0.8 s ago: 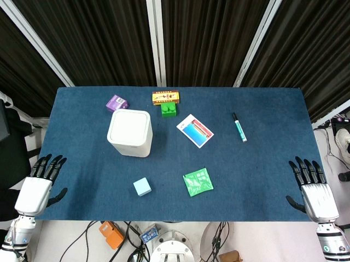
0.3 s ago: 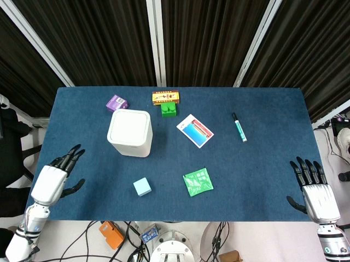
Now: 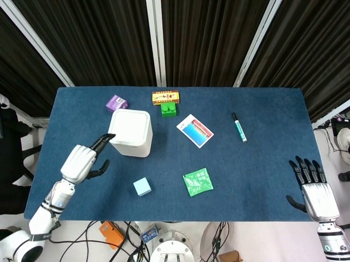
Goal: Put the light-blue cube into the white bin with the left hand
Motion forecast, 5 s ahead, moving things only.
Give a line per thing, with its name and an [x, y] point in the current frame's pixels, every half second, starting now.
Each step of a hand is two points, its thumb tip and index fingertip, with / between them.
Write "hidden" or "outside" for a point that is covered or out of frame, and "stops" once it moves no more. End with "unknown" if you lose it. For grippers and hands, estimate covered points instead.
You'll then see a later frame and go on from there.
light-blue cube: [142, 187] [142, 187] [142, 187] [142, 187] [142, 187] [142, 187] [143, 187] [143, 186] [138, 154] [135, 135] [136, 131]
white bin lid: [129, 127] [129, 127] [128, 122] [128, 115] [129, 110] stops
left robot hand: [108, 160]/[115, 135] [124, 151]/[132, 128] [127, 151]/[137, 128] [127, 164]/[137, 140] [126, 192]/[138, 162] [135, 201]/[145, 170] [142, 202]/[152, 172] [146, 195]/[148, 176] [142, 163]/[144, 144] [139, 143]/[139, 124] [142, 144]/[138, 118]

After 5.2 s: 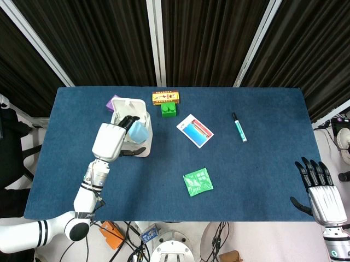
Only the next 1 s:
light-blue cube: [137, 132] [132, 137] [140, 133]
left robot hand: [145, 148]/[139, 118] [139, 157]/[133, 124] [63, 191]/[55, 159]

